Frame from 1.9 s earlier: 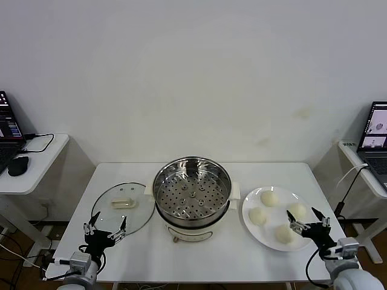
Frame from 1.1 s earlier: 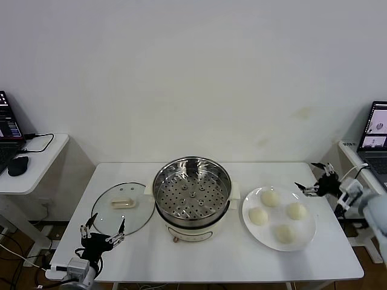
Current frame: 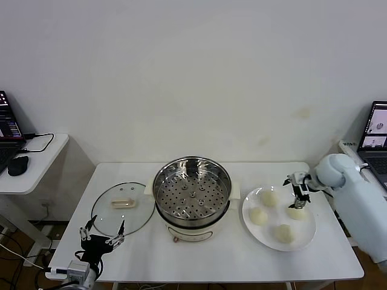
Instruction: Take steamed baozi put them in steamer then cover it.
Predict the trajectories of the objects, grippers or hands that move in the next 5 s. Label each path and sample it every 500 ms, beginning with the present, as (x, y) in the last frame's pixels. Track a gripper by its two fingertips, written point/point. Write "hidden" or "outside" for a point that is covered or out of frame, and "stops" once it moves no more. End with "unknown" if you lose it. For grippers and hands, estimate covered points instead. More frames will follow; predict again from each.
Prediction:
white steamed baozi: (270, 198) (270, 198) (270, 198) (270, 198) (270, 197) (272, 192) (248, 165) (218, 147) (193, 148) (189, 159) (188, 170)
robot's left gripper: (97, 214)/(124, 219) (97, 217)/(124, 222) (98, 219)/(125, 223) (98, 220)/(125, 224) (97, 220)/(124, 224) (97, 219)/(124, 224) (95, 218)/(122, 223) (91, 220)/(118, 224) (89, 220)/(117, 224) (89, 223)/(116, 226) (90, 224)/(117, 227)
robot's right gripper: (282, 185)/(286, 206) (276, 189)/(280, 208) (271, 188)/(275, 207) (271, 189)/(274, 208) (272, 190)/(274, 205) (272, 180)/(274, 195) (241, 146)/(246, 162) (197, 137)/(211, 149) (182, 147)/(199, 152) (182, 162)/(199, 165) (181, 170)/(197, 173)

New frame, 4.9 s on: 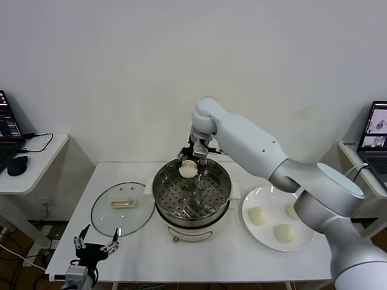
robot's right gripper: (181, 169)/(197, 173) (181, 173)/(198, 176) (182, 170)/(203, 176) (191, 147)/(209, 163) (242, 145)/(249, 168) (264, 176)/(267, 197) (258, 194)/(261, 215) (258, 201)/(262, 222) (260, 206)/(263, 226) stops

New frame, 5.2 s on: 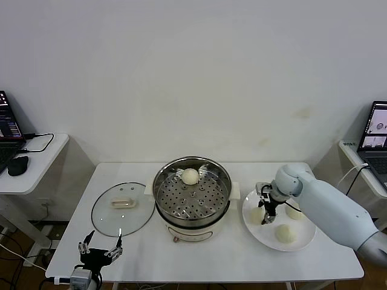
white steamed baozi: (259, 216) (261, 208) (257, 171) (216, 158) (186, 172) (174, 187) (170, 194) stops
robot's left gripper: (95, 230)/(122, 233) (97, 227)/(124, 231) (97, 223)/(124, 226) (94, 220)/(122, 224) (93, 220)/(121, 223) (93, 219)/(122, 222) (94, 220)/(122, 223) (96, 219)/(124, 222) (98, 223)/(125, 226) (98, 227)/(125, 231) (95, 227)/(122, 231)
robot's right gripper: (261, 209)/(263, 224) (265, 196)/(267, 210) (254, 160)/(256, 175) (210, 153)/(213, 168) (183, 169)/(187, 183) (175, 184)/(178, 198) (171, 187)/(174, 203) (181, 171)/(186, 192) (237, 161)/(245, 184) (278, 189)/(287, 212) (289, 209)/(298, 231)

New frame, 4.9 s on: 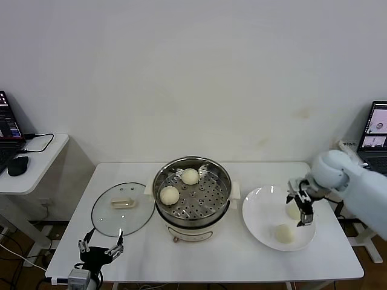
white steamed baozi: (285, 234) (285, 234) (285, 234) (285, 234) (284, 216) (276, 198) (238, 178) (212, 172) (202, 188) (195, 198) (193, 208)
robot's left gripper: (96, 227)/(123, 231) (96, 227)/(123, 231) (96, 227)/(123, 231) (96, 228)/(123, 231) (99, 226)/(126, 230) (98, 223)/(125, 226) (94, 222)/(121, 224) stops
robot's right gripper: (289, 207)/(298, 229) (286, 217)/(295, 239) (284, 223)/(292, 244) (284, 225)/(290, 244) (286, 221)/(291, 237) (271, 180)/(277, 195) (223, 154)/(234, 168) (204, 172)/(222, 180) (193, 188)/(211, 191) (186, 197)/(203, 198) (186, 209)/(203, 210)

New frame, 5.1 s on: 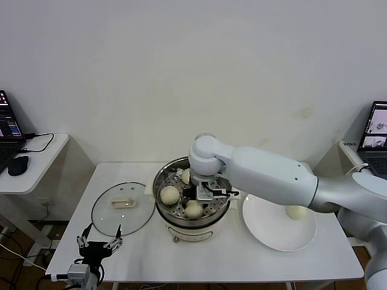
white steamed baozi: (296, 211) (296, 211) (296, 211) (296, 211) (296, 211) (296, 211) (296, 211) (297, 209) (297, 206) (297, 203) (278, 191)
robot's left gripper: (93, 222)/(121, 224) (93, 222)/(120, 223) (95, 220)/(123, 222) (100, 219)/(128, 222) (102, 224)/(129, 227) (101, 226)/(128, 230) (100, 227)/(127, 230) (101, 228)/(127, 231) (100, 229)/(127, 232) (100, 228)/(127, 231) (100, 223)/(127, 226)
robot's right gripper: (185, 211)/(203, 212) (181, 207)/(206, 211) (202, 170)/(221, 188) (265, 163)/(272, 186) (293, 182)/(297, 204) (297, 195)/(302, 215) (295, 200)/(300, 220) (295, 201)/(300, 220) (295, 202)/(300, 222) (297, 201)/(300, 215) (280, 180)/(283, 194)

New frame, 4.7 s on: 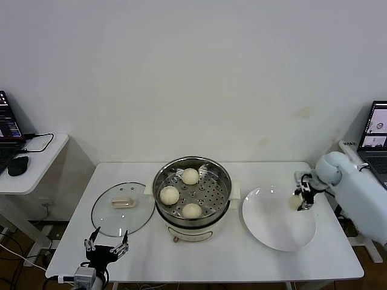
white steamed baozi: (298, 202) (265, 183) (233, 164) (212, 174) (211, 184) (212, 187) stops
robot's left gripper: (101, 226)/(128, 229) (97, 222)/(125, 225) (95, 217)/(123, 220) (94, 213)/(122, 216) (97, 213)/(125, 215) (100, 213)/(128, 215) (99, 211)/(127, 213) (101, 209)/(129, 210) (96, 201)/(124, 203) (94, 187)/(117, 197) (107, 186)/(119, 199)
robot's right gripper: (296, 195)/(298, 209) (266, 168)/(268, 183) (230, 158)/(234, 173) (211, 170)/(215, 183) (210, 180)/(215, 193) (209, 175)/(215, 195) (213, 148)/(214, 172) (245, 111)/(227, 131) (298, 150)/(274, 153) (317, 189)/(292, 186) (324, 196)/(299, 192)

